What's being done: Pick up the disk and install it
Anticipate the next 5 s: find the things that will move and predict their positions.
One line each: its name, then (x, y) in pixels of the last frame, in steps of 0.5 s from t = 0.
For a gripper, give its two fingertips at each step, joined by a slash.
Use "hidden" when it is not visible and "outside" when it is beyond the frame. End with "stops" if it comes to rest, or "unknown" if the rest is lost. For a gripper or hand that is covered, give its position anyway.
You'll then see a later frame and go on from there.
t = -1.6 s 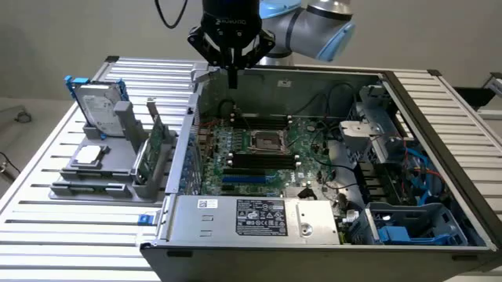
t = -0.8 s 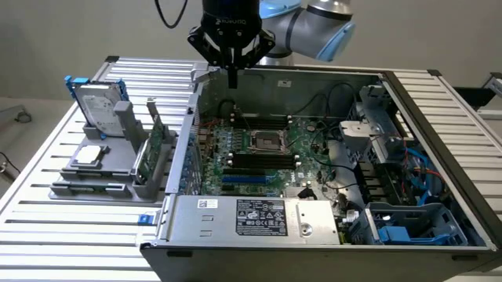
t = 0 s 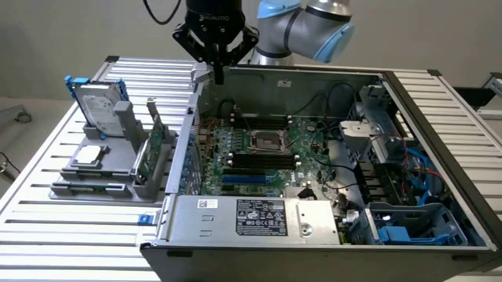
gripper: (219, 82)/(219, 82) (207, 79)/(206, 79) (194, 76)/(194, 76) (182, 74)/(182, 74) (171, 71)/(170, 71) (159, 69)/(159, 69) (148, 66)/(147, 66) (137, 64)/(136, 64) (126, 61)/(125, 61) (115, 59)/(115, 59) (105, 56)/(105, 56)

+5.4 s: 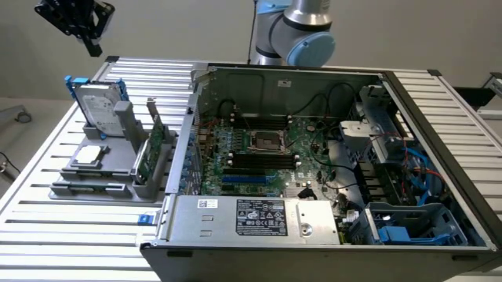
gripper: (97, 55)/(96, 55) (85, 54)/(85, 54) (78, 54)/(77, 54) stops

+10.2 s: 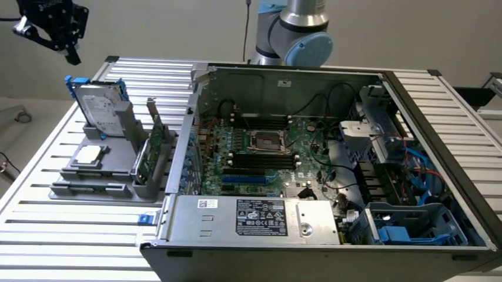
gripper: (75, 63)/(75, 63) (75, 63)/(75, 63) (75, 63)/(75, 64) (75, 64)/(75, 64) (75, 64)/(75, 64) (75, 64)/(74, 64) (76, 63)/(74, 66) (77, 61)/(72, 68) (79, 63)/(73, 72) (81, 67)/(74, 76) (82, 70)/(75, 80)

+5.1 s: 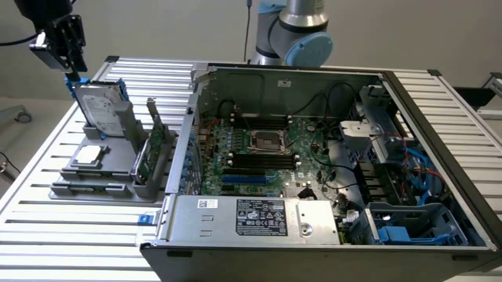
gripper: (82, 71)/(76, 80) (83, 74)/(77, 83) (84, 76)/(77, 85) (84, 79)/(78, 88) (85, 82)/(79, 91) (87, 85)/(81, 94) (89, 88)/(83, 97) (91, 91)/(85, 101) stops

